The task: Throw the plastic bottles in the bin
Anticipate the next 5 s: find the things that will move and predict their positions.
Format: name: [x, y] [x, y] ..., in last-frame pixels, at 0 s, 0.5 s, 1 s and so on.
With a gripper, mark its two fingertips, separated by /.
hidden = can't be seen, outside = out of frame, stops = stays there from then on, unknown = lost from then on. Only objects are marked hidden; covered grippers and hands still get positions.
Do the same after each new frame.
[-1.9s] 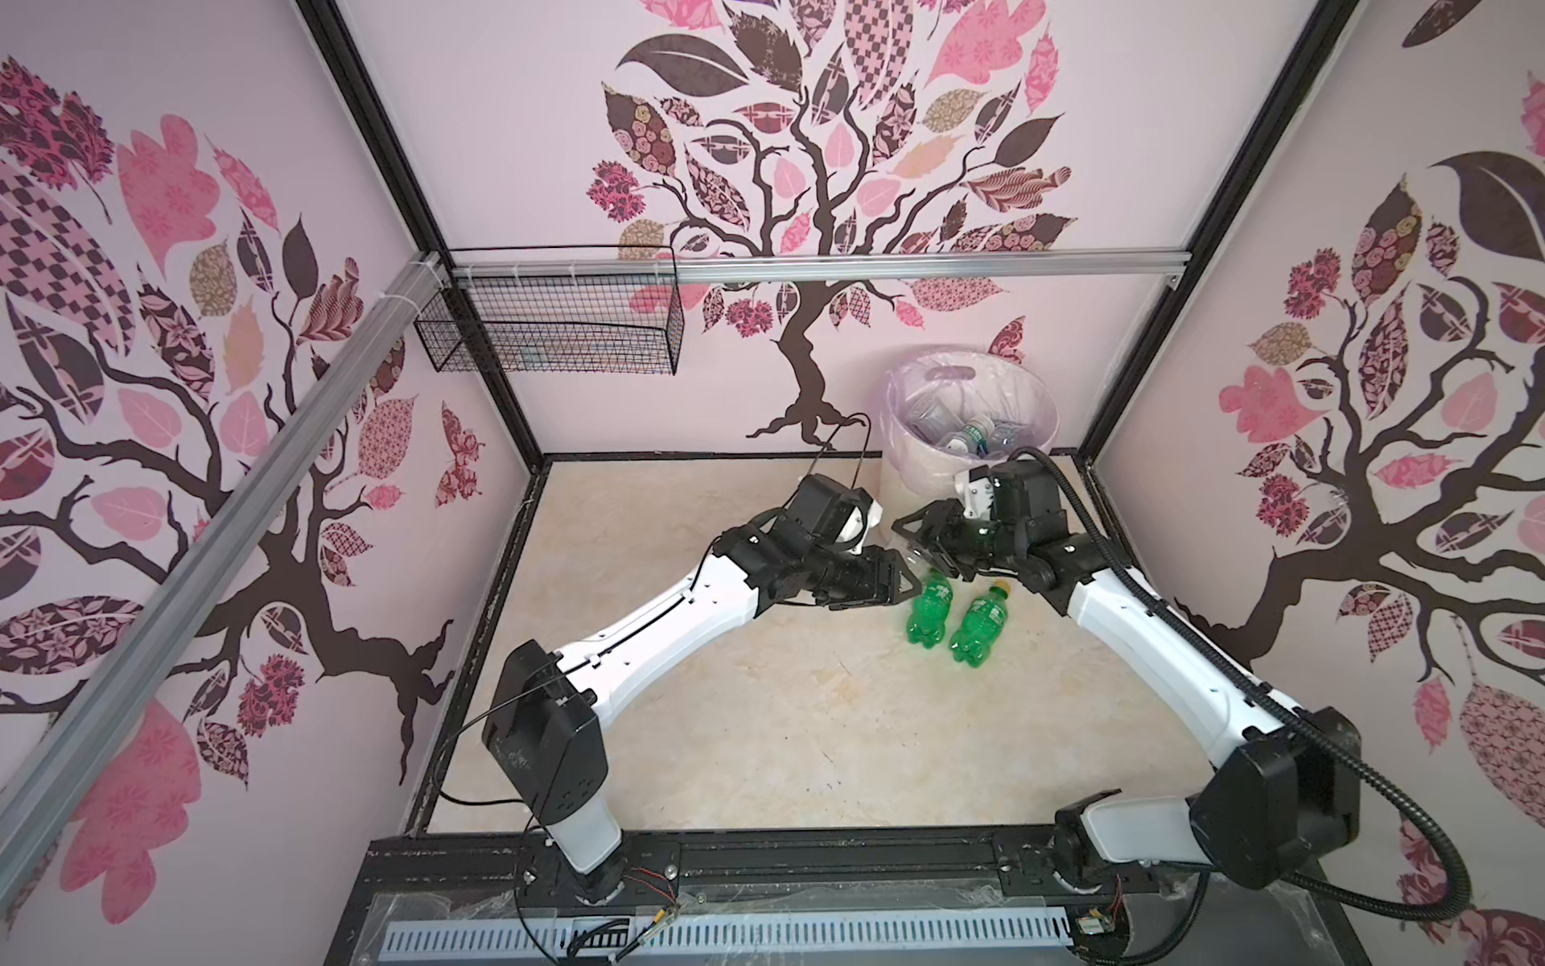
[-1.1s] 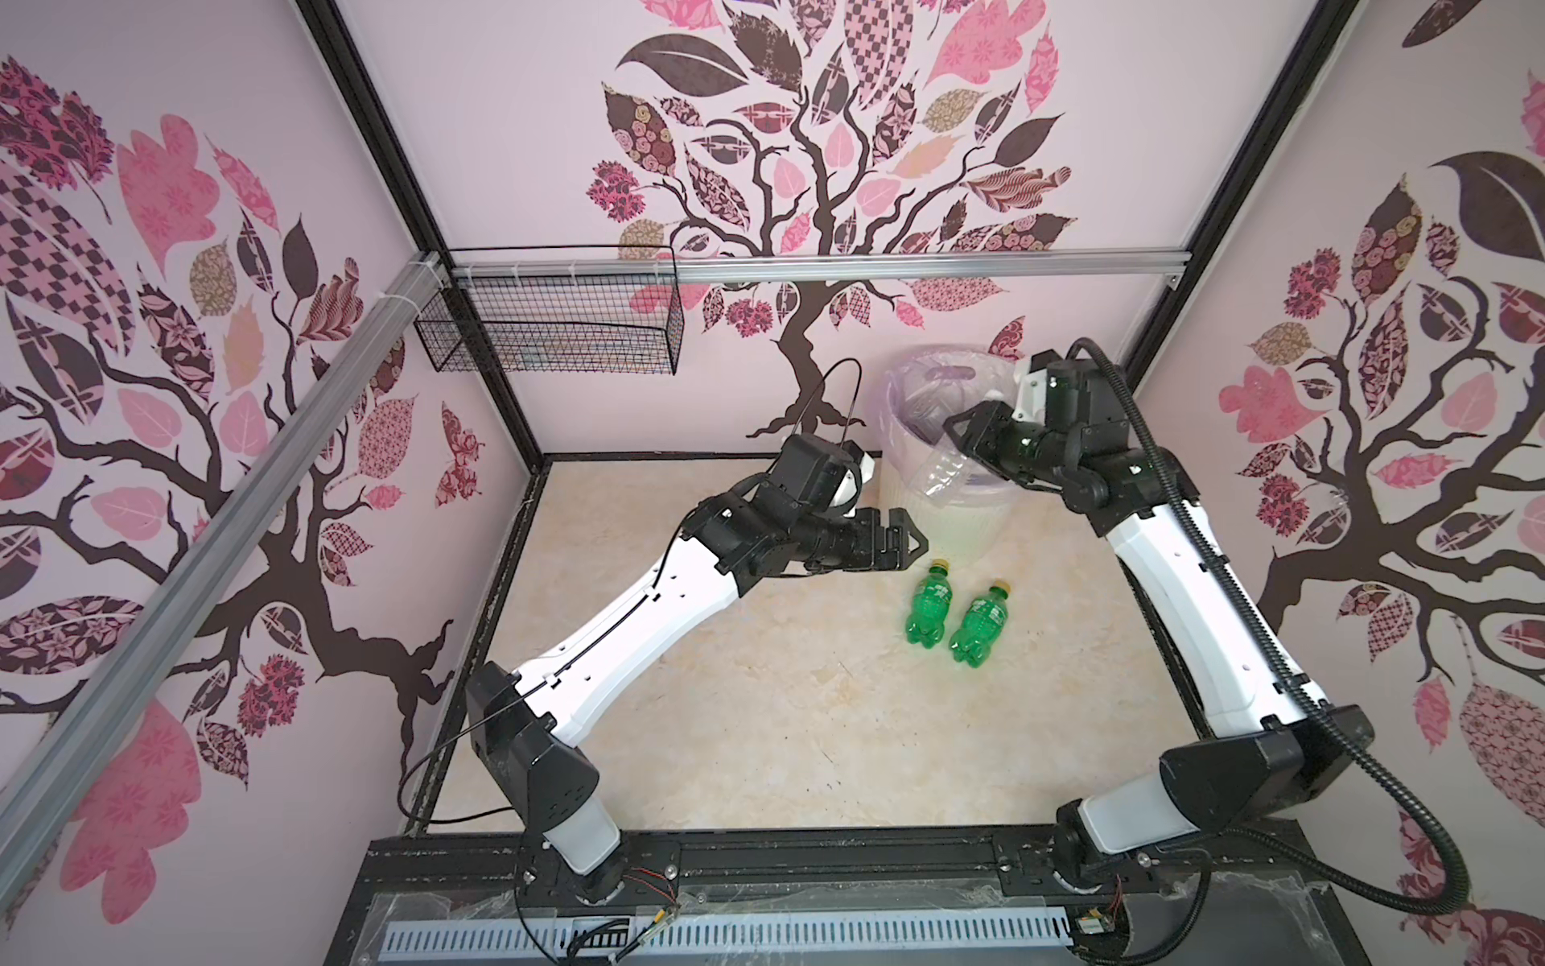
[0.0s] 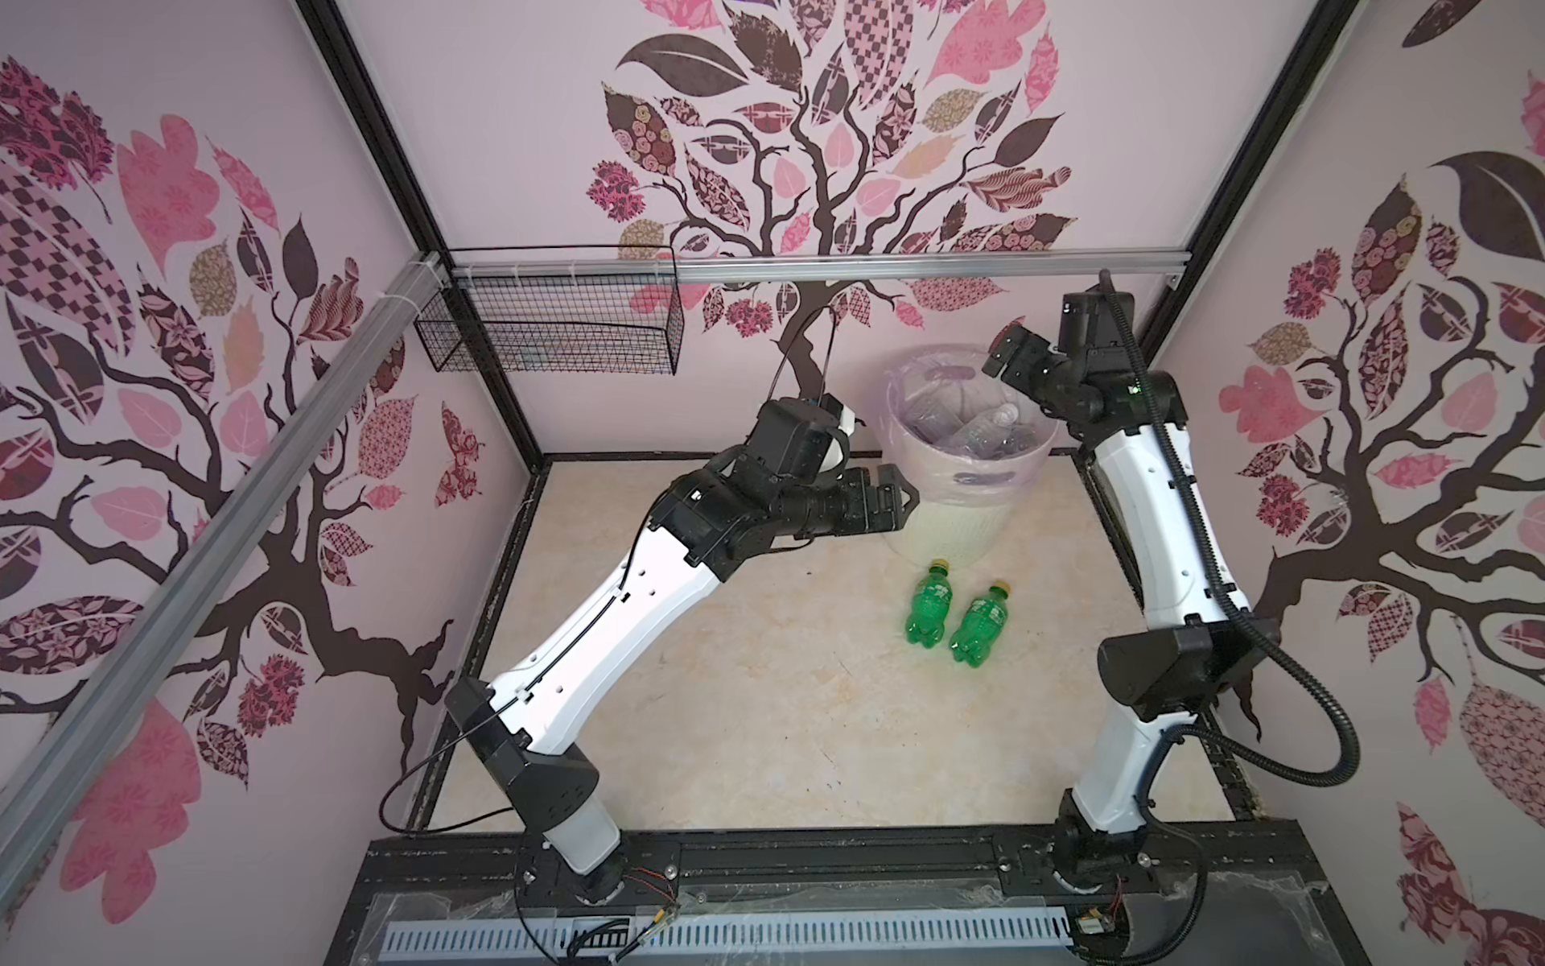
green plastic bottle: [929, 606] [929, 606] [929, 606] [930, 606] [932, 606] [907, 602] [889, 580] [886, 548] [887, 547] [888, 545] [925, 486]
robot's left gripper: [851, 506]/[916, 498] [852, 548]/[914, 541] [867, 606]/[923, 599] [887, 635]/[939, 629] [911, 625]/[951, 620] [889, 630]/[920, 627] [873, 588]/[904, 582] [869, 577]/[901, 570] [869, 581]/[901, 574] [872, 577]/[904, 569] [849, 575]/[904, 564]
robot's right gripper: [993, 349]/[1049, 381] [1017, 387]/[1077, 421] [1009, 513]/[1067, 547] [1007, 535]/[1064, 571] [1003, 544]/[1060, 581] [995, 546]/[1050, 582] [933, 554]/[985, 581] [900, 511]/[935, 542] [879, 511]/[905, 537] [872, 517]/[895, 540] [885, 480]/[910, 500]

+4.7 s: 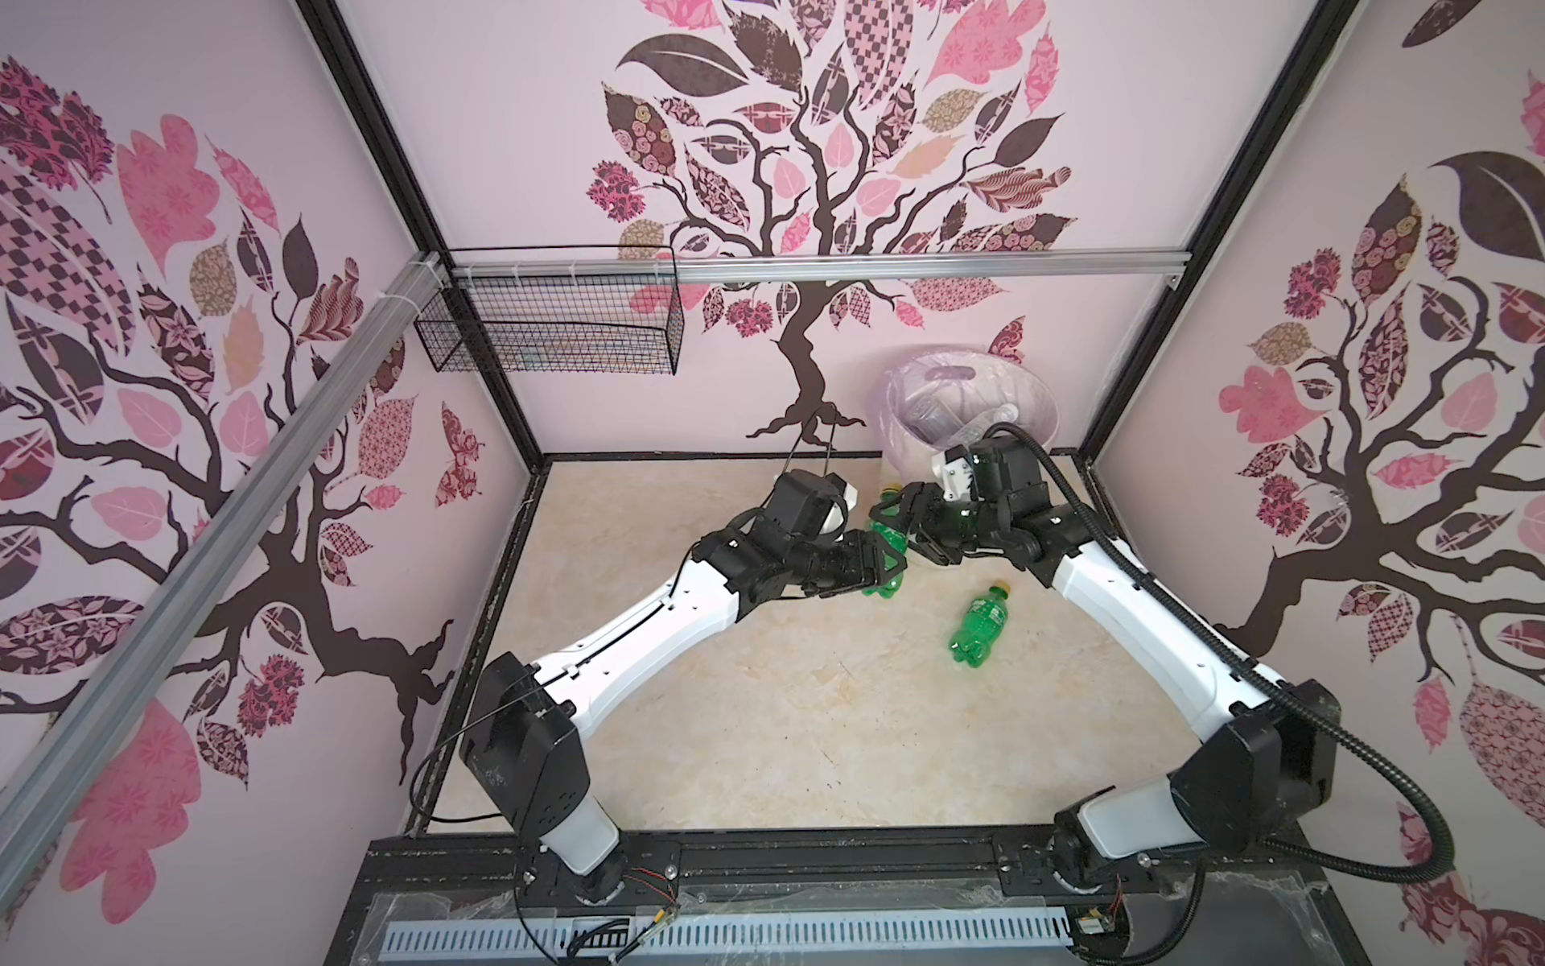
green plastic bottle: [888, 543] [957, 436] [1024, 331] [994, 349] [971, 392] stops
robot's left gripper: [868, 575]/[904, 566] [842, 552]/[900, 542] [849, 483]/[915, 474] [843, 500]/[908, 493] [839, 506]/[903, 497] [857, 522]/[917, 511] [899, 604]/[956, 600] [926, 648]/[982, 650] [948, 632]/[1001, 635] [955, 641]/[986, 644] [926, 643]/[957, 647]
robot's right gripper: [871, 513]/[894, 535] [914, 434]/[940, 454] [1027, 289]/[1049, 317] [992, 307]/[1019, 352] [1006, 303]/[1037, 351] [1011, 377]/[1052, 422] [1027, 488]/[1077, 533] [1034, 548]/[1088, 595] [1037, 556]/[1090, 606] [1031, 552]/[1082, 602] [1016, 575]/[1065, 624]

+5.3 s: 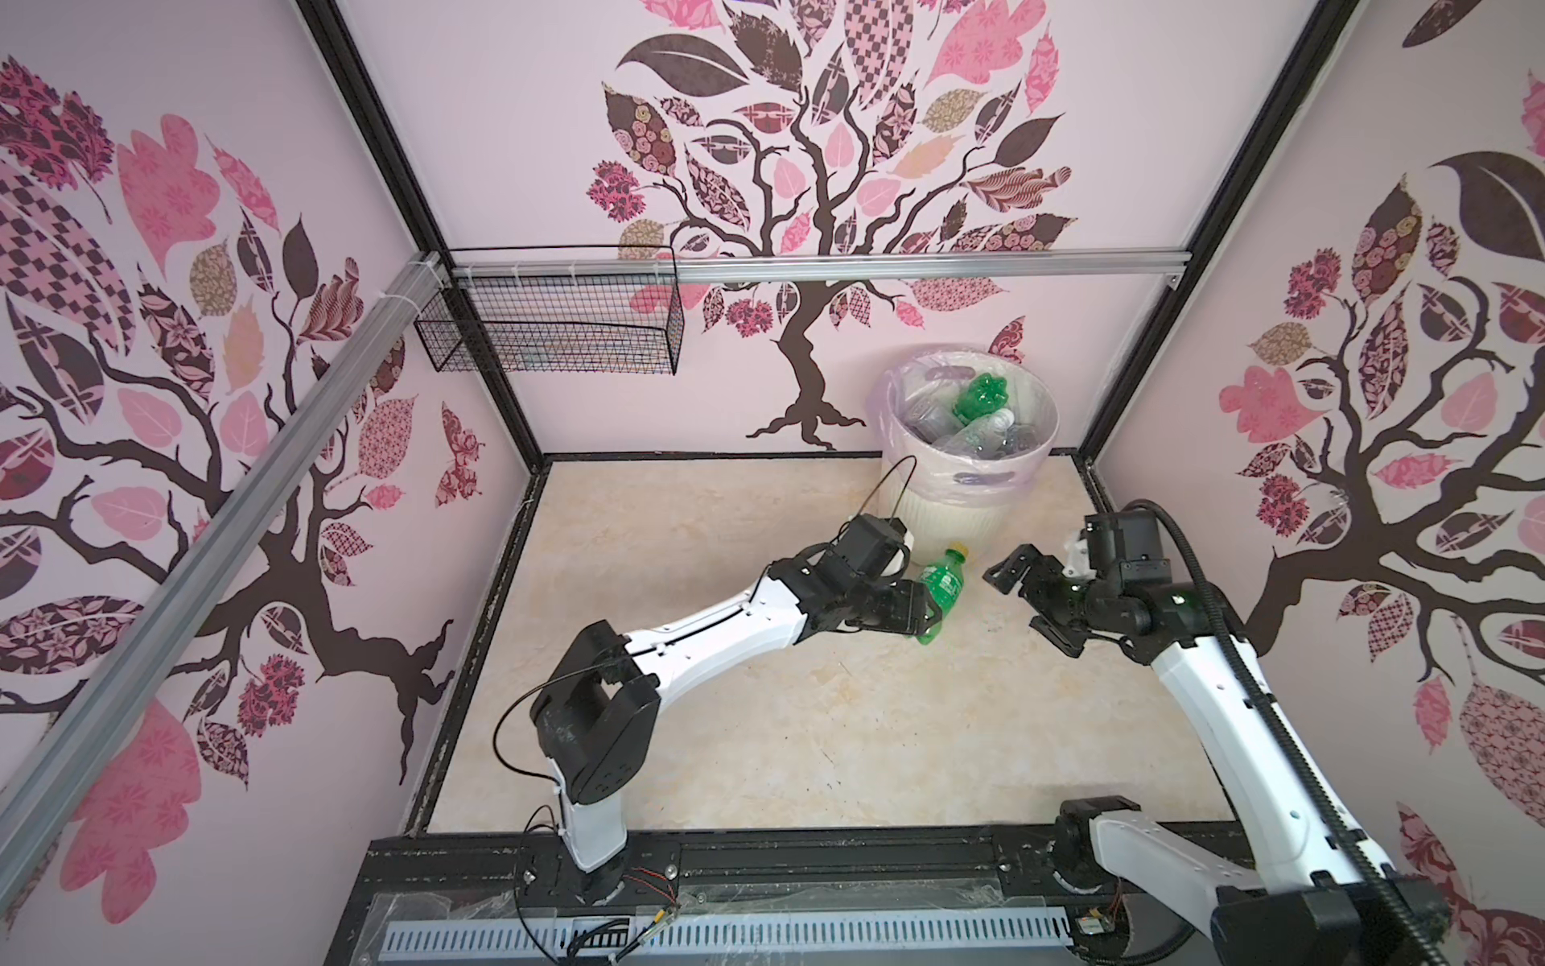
green plastic bottle: [937, 594] [888, 555] [891, 553] [900, 524] [942, 428] [975, 340] [923, 391] [912, 401] stops
robot's left gripper: [904, 613]/[936, 615] [861, 580]/[894, 579] [862, 573]/[895, 573] [855, 566]/[900, 564] [817, 535]/[883, 536] [801, 500]/[872, 501] [794, 509]/[864, 513] [793, 508]/[863, 512] [678, 486]/[747, 475] [556, 544]/[619, 520] [546, 606]/[603, 584]
robot's right gripper: [983, 575]/[1028, 620] [905, 533]/[943, 569] [872, 522]/[898, 555] [870, 516]/[891, 541] [928, 397]/[950, 420] [1004, 266]/[1027, 291] [950, 324]/[988, 363] [985, 296]/[1026, 336] [996, 390]/[1050, 423] [999, 522]/[1060, 544] [999, 591]/[1061, 599]

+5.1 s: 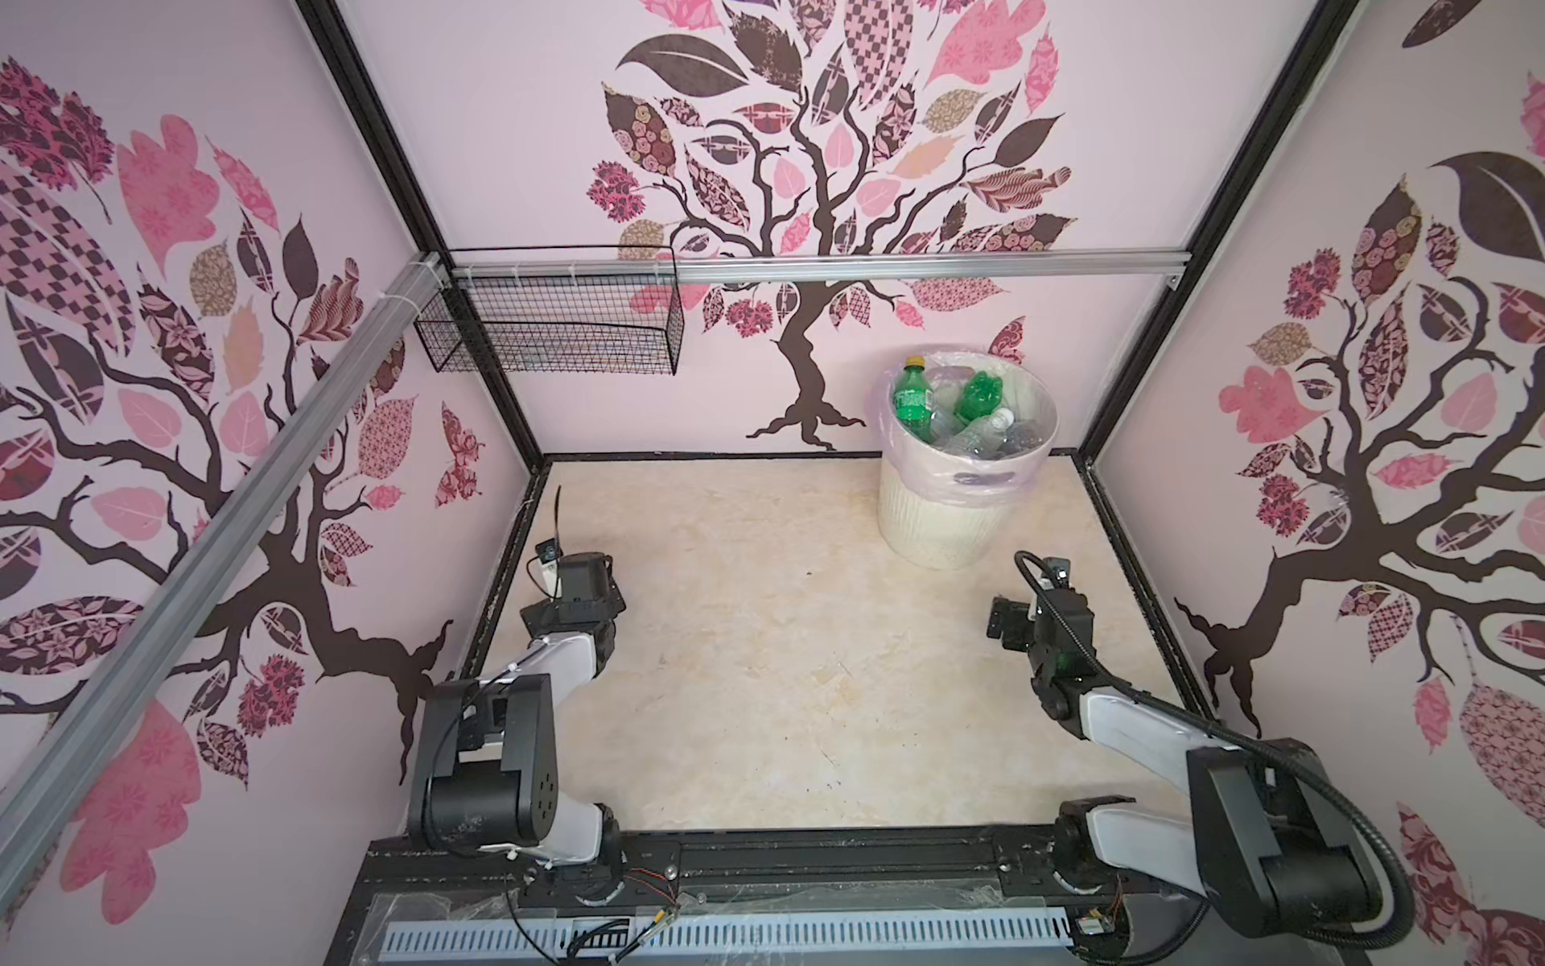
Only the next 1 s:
robot's left gripper: [539, 611]/[595, 585] [554, 589]/[609, 567] [578, 601]/[635, 587]

